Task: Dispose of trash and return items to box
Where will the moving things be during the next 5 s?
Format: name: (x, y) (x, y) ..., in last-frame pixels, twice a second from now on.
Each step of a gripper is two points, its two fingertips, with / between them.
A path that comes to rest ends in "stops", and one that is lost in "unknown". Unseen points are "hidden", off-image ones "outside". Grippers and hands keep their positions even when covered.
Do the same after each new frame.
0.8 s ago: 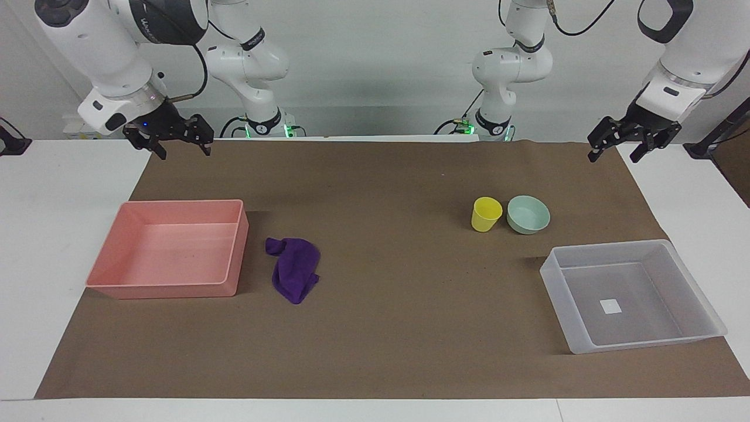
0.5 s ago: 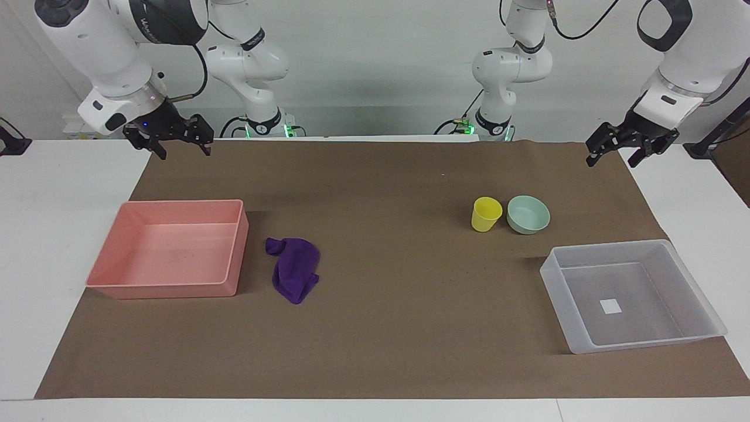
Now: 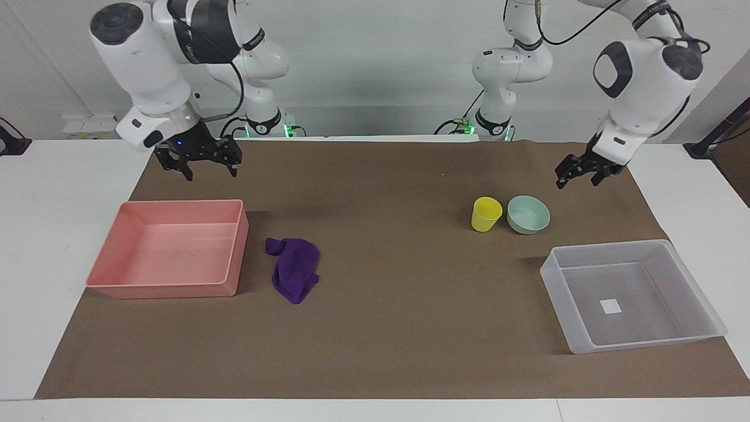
purple cloth: (294, 268) (294, 269) (295, 271) (291, 273) (249, 243) (182, 220) (178, 223) (187, 228) stops
pale green bowl: (529, 215) (528, 214) (519, 208) (548, 193) (608, 252) (613, 285) (606, 296) stops
yellow cup: (486, 213) (486, 213) (486, 213) (486, 213) (486, 213) (486, 213) (486, 213) (486, 213) (486, 213) (486, 213) (523, 212)
robot's left gripper: (560, 187)/(592, 184) (524, 200)/(550, 196) (529, 209)/(534, 208) (565, 186)/(566, 186) (634, 241)/(635, 241) (630, 283)/(631, 283) (611, 291)/(623, 286) (587, 244)/(622, 237) (502, 208)/(532, 202) (492, 211)/(510, 207) (508, 215)/(509, 215)
robot's right gripper: (195, 179)/(235, 175) (257, 245)/(292, 239) (278, 267)/(296, 263) (284, 263)/(287, 263) (248, 229)/(251, 229) (164, 204)/(167, 203) (167, 211)/(170, 211) (164, 217)/(181, 215) (154, 190)/(192, 186) (163, 163)/(203, 159) (160, 151)/(202, 147)

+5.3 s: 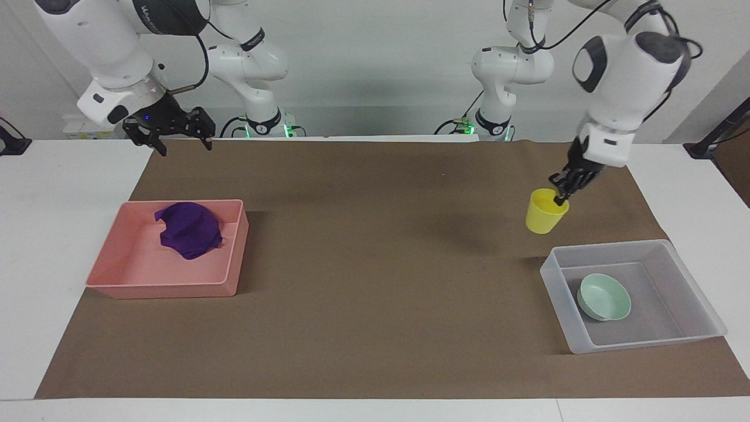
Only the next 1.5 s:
yellow cup: (546, 211) (635, 268) (609, 294) (611, 294)
robot's left gripper: (560, 204)/(561, 203) (649, 260)/(650, 260) (621, 288)/(624, 285) (629, 215)/(659, 203)

